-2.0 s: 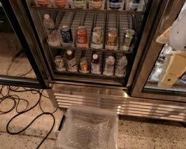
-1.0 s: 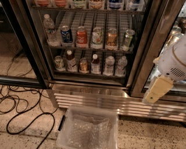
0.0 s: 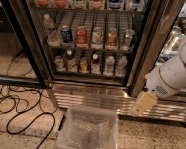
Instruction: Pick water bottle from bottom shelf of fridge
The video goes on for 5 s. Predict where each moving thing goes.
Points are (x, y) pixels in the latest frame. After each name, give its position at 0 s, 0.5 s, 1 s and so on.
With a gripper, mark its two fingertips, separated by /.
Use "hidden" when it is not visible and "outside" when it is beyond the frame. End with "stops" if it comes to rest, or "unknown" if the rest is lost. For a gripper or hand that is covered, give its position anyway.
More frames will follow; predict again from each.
robot gripper with yellow fingers: (133, 115)/(145, 77) (122, 113)/(134, 85) (111, 111)/(123, 94) (107, 114)/(120, 99) (103, 113)/(115, 103) (101, 110)/(111, 103) (101, 110)/(112, 102) (99, 104)/(109, 98) (98, 95)/(107, 92) (99, 94)/(108, 91) (97, 90)/(107, 88)

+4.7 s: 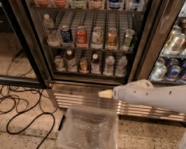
robot gripper with yellow fingers: (99, 94)/(108, 91) (96, 88)/(106, 86) (97, 84)/(107, 82) (98, 80)/(108, 79) (99, 77)/(110, 76) (99, 75)/(111, 74) (100, 73)/(112, 73) (100, 72)/(113, 71) (101, 70)/(113, 70) (102, 68)/(114, 68) (103, 67)/(115, 67)

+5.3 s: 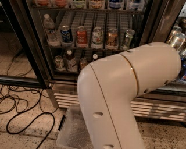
robot gripper with yellow fingers: (103, 66)/(115, 66) (103, 65)/(115, 65) (104, 64)/(115, 64) (105, 63)/(115, 64) (106, 63)/(115, 64) stops

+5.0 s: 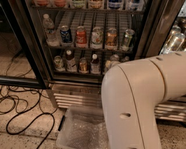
clear plastic water bottle: (111, 64) (111, 64) (111, 64) (110, 64) (108, 65) (111, 66) (113, 69) (111, 70) (111, 73) (112, 76) (110, 80)
robot gripper with yellow fingers: (107, 63)/(115, 64) (106, 62)/(115, 63) (106, 62)/(115, 63) (105, 62)/(114, 63) (103, 63)/(112, 64) (106, 64)/(115, 65) (108, 65)/(117, 67) (107, 67)/(116, 68) (107, 69)/(116, 70) (108, 72)/(116, 73) (105, 75)/(115, 76)

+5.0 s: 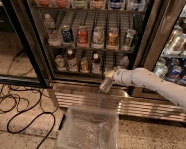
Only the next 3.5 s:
clear plastic water bottle: (110, 80) (110, 81) (109, 82) (107, 84) (105, 86) (99, 90) stops
robot gripper with yellow fingers: (105, 75)/(115, 76) (105, 76)/(115, 77) (104, 78)/(113, 79) (103, 80)/(112, 80) (101, 82)/(110, 82) (94, 86)/(103, 85) stops

